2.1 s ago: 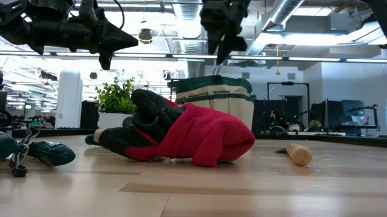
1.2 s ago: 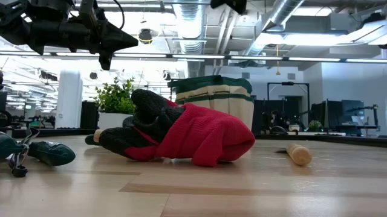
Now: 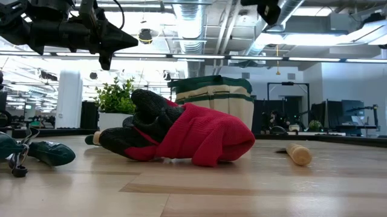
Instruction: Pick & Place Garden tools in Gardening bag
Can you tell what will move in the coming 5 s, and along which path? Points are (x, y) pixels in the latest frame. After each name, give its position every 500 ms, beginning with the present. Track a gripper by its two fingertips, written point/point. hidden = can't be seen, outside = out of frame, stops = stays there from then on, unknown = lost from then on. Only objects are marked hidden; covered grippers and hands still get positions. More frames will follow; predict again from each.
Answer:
robot's left gripper: (138, 42)/(138, 42) (138, 42)/(138, 42) (138, 42)/(138, 42) (138, 42)/(138, 42) (137, 33)/(137, 32) (137, 32)/(137, 32) (138, 34)/(138, 34) (141, 21)/(141, 21) outside outside outside
robot's right gripper: (241, 2)/(241, 3) outside outside outside outside outside outside outside outside outside outside

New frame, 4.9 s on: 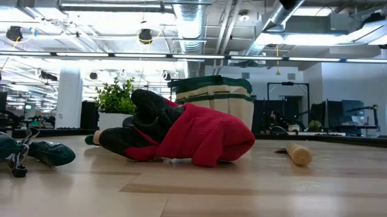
green-handled pruning shears: (27, 152) (27, 152) (27, 152) (27, 152) (27, 152) (27, 152) (27, 152) (27, 152) (26, 153) (31, 152) (37, 102)
robot's left gripper: outside outside outside (61, 17)/(60, 16) (39, 45)/(7, 34) (31, 99)/outside (35, 106)/outside (22, 129)/outside (17, 165)/outside (19, 165)/outside (32, 117)/(21, 115)
robot's right gripper: outside outside (256, 9)/(256, 9) (249, 32)/(249, 32) (252, 29)/(252, 29) stops

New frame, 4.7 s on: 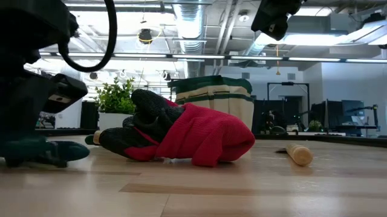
green-handled pruning shears: (34, 151) (40, 68) (71, 12) (109, 7) (139, 19) (167, 31) (195, 43) (214, 56) (218, 66) hidden hidden
robot's left gripper: (21, 164)/outside (53, 63)/(43, 55) outside outside (158, 4)/(158, 1) (195, 10)/(196, 8) (222, 30)/(223, 29) (232, 52)/(232, 51) (230, 71)/(230, 70) (227, 93)/(226, 93) (225, 101)/(224, 101)
robot's right gripper: (252, 29)/(252, 29) (252, 29)/(252, 29) (253, 27)/(253, 27) (252, 17)/(252, 17) outside outside outside outside outside stops

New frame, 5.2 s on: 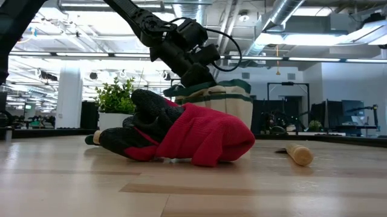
robot's left gripper: (224, 101)/(224, 101) (225, 78)/(225, 77) (209, 5)/(209, 2) outside outside outside outside outside outside outside outside

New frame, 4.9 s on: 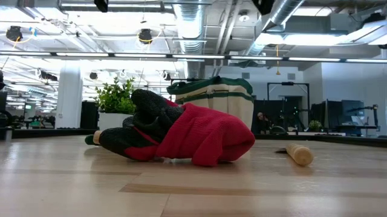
red and black gardening gloves: (179, 131) (179, 131) (179, 131) (179, 131) (179, 131) (179, 131) (179, 131) (181, 132) (182, 132) (182, 125) (190, 70)
robot's left gripper: outside outside outside outside outside outside outside (138, 1)/(138, 1) stops
robot's right gripper: outside outside outside outside outside outside (201, 34)/(199, 57) (212, 101)/(207, 117) (219, 131)/(212, 144) (215, 134)/(213, 138) (215, 68)/(213, 75)

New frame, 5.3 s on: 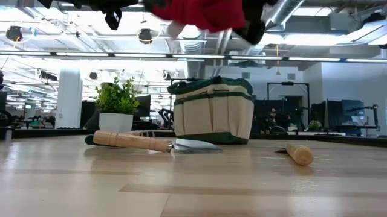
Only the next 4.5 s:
red and black gardening gloves: (197, 4) (229, 0) (227, 15) (226, 30) (217, 55) (210, 77) (212, 81) hidden hidden hidden
robot's right gripper: (215, 5)/(214, 14) outside (233, 20)/(234, 23) (231, 33)/(233, 35) (211, 56)/(212, 58) (217, 81)/(219, 82) (222, 84)/(223, 85) (218, 98)/(219, 99) stops

